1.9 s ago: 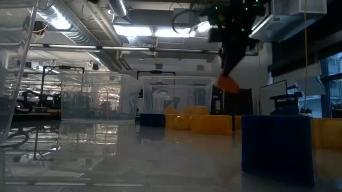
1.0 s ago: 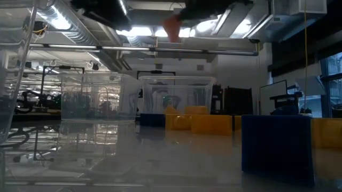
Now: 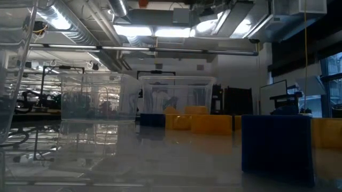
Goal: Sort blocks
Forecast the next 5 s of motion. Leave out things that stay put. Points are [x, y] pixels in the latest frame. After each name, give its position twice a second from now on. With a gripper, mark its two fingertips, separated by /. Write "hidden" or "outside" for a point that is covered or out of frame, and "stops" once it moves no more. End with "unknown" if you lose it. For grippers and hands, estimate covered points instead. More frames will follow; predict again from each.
small orange block: [143, 0] hidden hidden hidden hidden hidden hidden hidden [108, 46] [112, 62] [107, 77]
robot's left gripper: outside outside outside outside outside outside outside [117, 17]/[117, 17] [113, 47]/[113, 47] [117, 66]/[117, 66] [111, 68]/[112, 69]
robot's right gripper: outside outside outside outside outside outside outside [189, 27]/[185, 21] [199, 37]/[193, 32] [201, 38]/[194, 33] [203, 40]/[195, 35]

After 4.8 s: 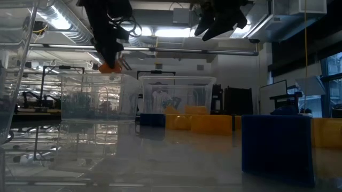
small orange block: [111, 67] [101, 93] [93, 113] stops
large yellow block: [212, 125] [212, 125] [212, 125] [212, 125] [212, 125] [212, 125] [212, 125] [208, 124] [203, 123] [201, 123] [199, 123]
yellow two-stud block: [178, 122] [178, 122] [178, 122] [178, 122] [178, 122] [178, 122] [178, 122] [177, 122] [174, 122] [169, 122] [164, 122]
robot's left gripper: [112, 68]/[113, 68] [108, 68]/[110, 70] [107, 62]/[110, 64] [105, 35]/[108, 33] [112, 14]/[113, 7] [120, 6]/outside [127, 14]/[124, 5] [130, 23]/[127, 15] stops
robot's right gripper: [203, 40]/[195, 35] [203, 40]/[195, 35] [206, 42]/[198, 37] [209, 44]/[200, 39] [225, 45]/[212, 46] [240, 37]/[221, 41] [236, 70]/[223, 74] [224, 114]/[220, 113] [211, 125]/[211, 119] stops

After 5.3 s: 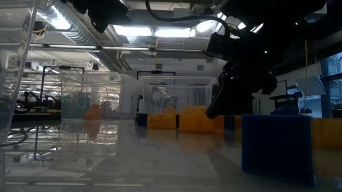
large yellow block: [198, 123] [196, 123] [194, 124] [192, 124] [189, 124] [189, 124] [191, 123] [196, 120] [202, 108] [210, 91] [215, 55]
robot's left gripper: [131, 22]/[128, 13] [144, 24]/[141, 15] [178, 61]/[176, 60] [185, 99]/[182, 104] [185, 112]/[181, 120] [183, 114]/[181, 123] [182, 116]/[181, 121] [184, 116]/[184, 116] [185, 116]/[185, 116] [198, 96]/[198, 96] [210, 64]/[210, 64]
robot's right gripper: [213, 123]/[212, 121] [211, 122]/[210, 120] [210, 121]/[209, 119] [205, 118]/[205, 117] [204, 117]/[203, 116] [203, 115]/[202, 115] [203, 115]/[201, 114] [200, 108]/[198, 107] [199, 66]/[197, 67] [209, 47]/[206, 48] [226, 41]/[223, 41]

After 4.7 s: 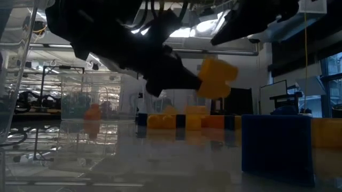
large yellow block: [216, 78] [214, 40] [199, 39] [178, 62] [180, 76] [183, 94] [185, 106] stops
robot's left gripper: [204, 85]/[204, 86] [210, 45]/[210, 45] [191, 49]/[191, 49] [173, 69]/[173, 69] [171, 69]/[175, 69] [171, 69]/[176, 69] [174, 65]/[179, 64] [177, 63]/[182, 63] [177, 63]/[182, 63] [180, 61]/[185, 62] [182, 60]/[186, 61]
robot's right gripper: [215, 42]/[212, 43] [231, 37]/[229, 37] [241, 39]/[238, 39] [257, 58]/[254, 57] [285, 74]/[283, 74] [321, 93]/[318, 92] [334, 93]/[330, 93] [312, 80]/[312, 82] [310, 98]/[312, 99] [319, 116]/[321, 114] [304, 122]/[306, 122]

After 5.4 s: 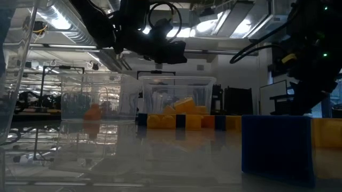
large orange block: hidden hidden hidden hidden hidden hidden [280, 120] [278, 113] [266, 91] [244, 65] [204, 47]
robot's left gripper: [182, 60]/[186, 61] [182, 61]/[186, 61] [182, 61]/[186, 61] [182, 61]/[186, 61] [182, 61]/[186, 61] [182, 61]/[186, 61] [182, 60]/[187, 60] [185, 29]/[190, 29] [174, 5]/[177, 2] [149, 12]/[152, 8] [145, 11]/[147, 7]
robot's right gripper: [291, 117]/[293, 117] [296, 119]/[294, 118] [304, 122]/[298, 120] [288, 111]/[283, 107] [282, 118]/[278, 112] [275, 121]/[271, 114] [271, 117]/[270, 116] [267, 109]/[267, 109] [261, 89]/[261, 88] [233, 49]/[233, 49] [180, 30]/[180, 30]

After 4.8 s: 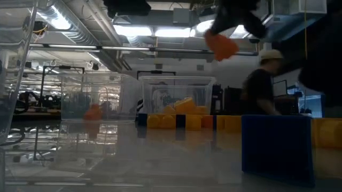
large orange block: [221, 45] [178, 49] [136, 52] [116, 64] [110, 105] [108, 116] stops
robot's left gripper: [148, 13]/[151, 10] [135, 5]/[136, 0] [134, 2]/outside [133, 5]/outside [133, 5]/outside [119, 28]/[119, 23] [125, 47]/[125, 45] [149, 76]/[147, 79] [147, 105]/[145, 110] [147, 106]/[146, 111] [147, 113]/[145, 120]
robot's right gripper: [208, 34]/[208, 34] [153, 15]/[153, 15] [130, 35]/[130, 35] [119, 48]/[119, 47] [117, 50]/[121, 45] [140, 50]/[139, 44] [187, 28]/[183, 26] [216, 28]/[207, 28] [232, 47]/[222, 45] [241, 54]/[229, 51] [236, 48]/[225, 45]

